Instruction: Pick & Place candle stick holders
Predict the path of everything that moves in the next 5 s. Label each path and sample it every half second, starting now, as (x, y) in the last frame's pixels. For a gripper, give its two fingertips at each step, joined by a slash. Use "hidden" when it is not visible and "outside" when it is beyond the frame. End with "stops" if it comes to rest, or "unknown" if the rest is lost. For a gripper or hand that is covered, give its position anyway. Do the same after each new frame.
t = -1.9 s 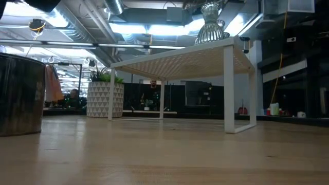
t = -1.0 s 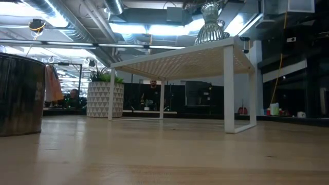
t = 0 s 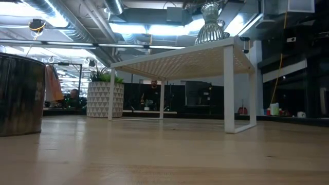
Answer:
robot's right gripper: outside/(297, 23) outside/(297, 23) outside/(297, 23) outside/(297, 23) outside/(297, 23) (328, 15)/(297, 22) outside outside outside outside outside

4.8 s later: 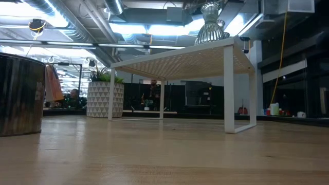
pink patterned round tin: hidden hidden hidden hidden (290, 135) (239, 135) stops
robot's right gripper: outside outside outside outside outside/(313, 123) outside outside outside outside (293, 1)/(282, 7) (287, 37)/(277, 40)

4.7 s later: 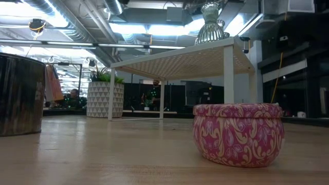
pink patterned round tin: (239, 135) (239, 135) (239, 135) (239, 135) (239, 135) (238, 135) (238, 136) (237, 136) (230, 135) (221, 134) (197, 133)
robot's left gripper: outside outside outside (200, 10)/outside (226, 23)/outside (244, 53)/(261, 26) (243, 105)/(264, 91) (239, 113)/(258, 112) (229, 125)/(242, 131) (216, 136)/(226, 146) (203, 143)/(203, 154)
robot's right gripper: (290, 14)/(280, 18) (287, 39)/(277, 42) stops

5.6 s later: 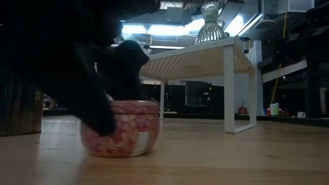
pink patterned round tin: (120, 128) (85, 105) (67, 67) (106, 22) (160, 26) (166, 33) (172, 40) (177, 45) (177, 44) stops
robot's left gripper: (135, 134)/(98, 149) (97, 115)/(51, 126) (94, 70)/(59, 64) (118, 30)/(107, 14) (162, 30)/(164, 17) (174, 36)/(177, 24) (178, 46)/(181, 38) (179, 48)/(182, 40) (181, 45)/(183, 36) (179, 46)/(182, 38) (179, 46)/(182, 38)

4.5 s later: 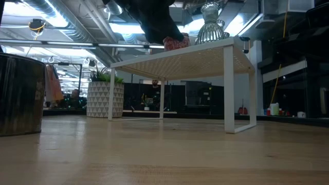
robot's left gripper: (179, 46)/(182, 38) (179, 46)/(182, 38) (181, 44)/(184, 35) (180, 49)/(182, 40) (178, 50)/(182, 42) (177, 43)/(181, 35) (154, 31)/(158, 24) (141, 16)/(123, 8) (132, 5)/outside (109, 21)/outside (25, 13)/outside

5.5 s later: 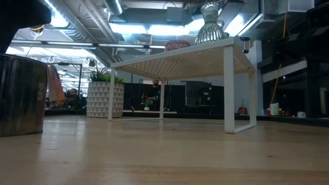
ribbed metal cylindrical candle holder: (5, 95) (6, 95) (3, 95) (13, 96) (25, 96) (39, 71) (52, 73) (64, 76) (79, 67) (96, 45) (114, 31)
robot's left gripper: outside outside outside (4, 62)/outside (10, 65)/(10, 65) (35, 39)/(35, 39) (41, 32)/(41, 32) (67, 46)/(67, 46) (80, 48)/(80, 48) (98, 22)/(98, 22) (119, 12)/(119, 12)

